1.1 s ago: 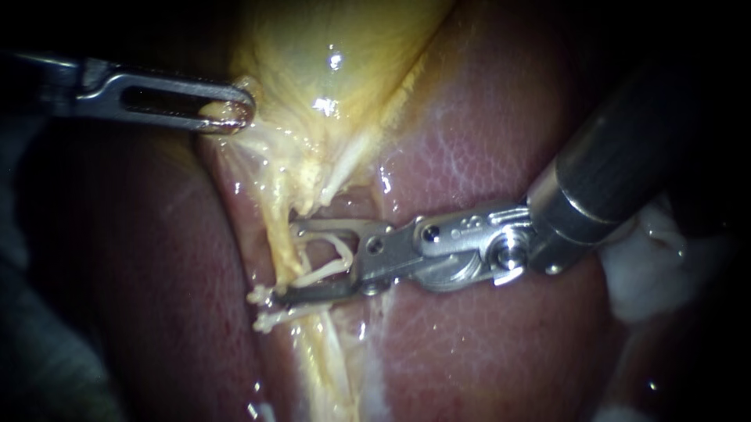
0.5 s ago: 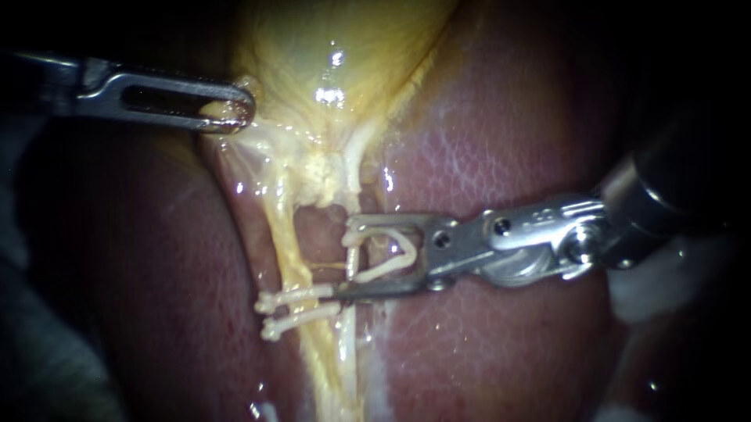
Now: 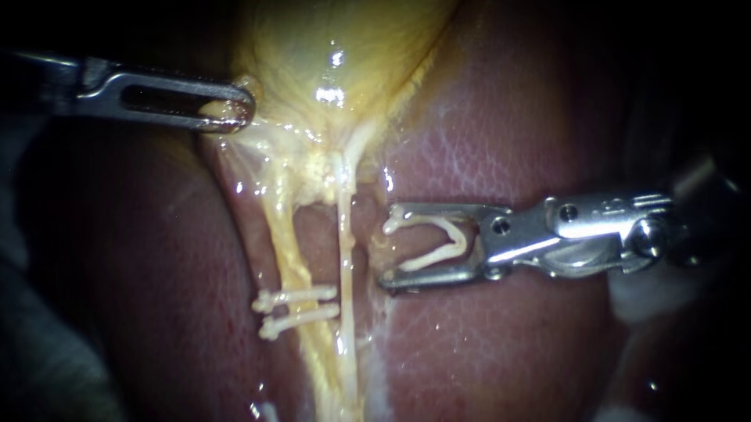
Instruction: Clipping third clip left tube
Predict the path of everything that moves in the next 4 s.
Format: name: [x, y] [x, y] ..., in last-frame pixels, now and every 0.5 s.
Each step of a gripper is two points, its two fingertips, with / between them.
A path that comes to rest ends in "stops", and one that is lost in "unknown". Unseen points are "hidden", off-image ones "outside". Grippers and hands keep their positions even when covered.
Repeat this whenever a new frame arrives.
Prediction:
white surgical clip: [427, 243] [397, 273] [354, 268] [345, 262] [318, 262] [284, 258] [273, 251] [275, 244] [277, 238]
right gripper: [391, 211]/[380, 280] [353, 245]/[349, 313] [317, 246]/[309, 301] [311, 244]/[306, 290] [281, 247]/[282, 290] [245, 245]/[249, 286] [233, 240]/[238, 274] [234, 237]/[237, 260] [235, 234]/[236, 247]

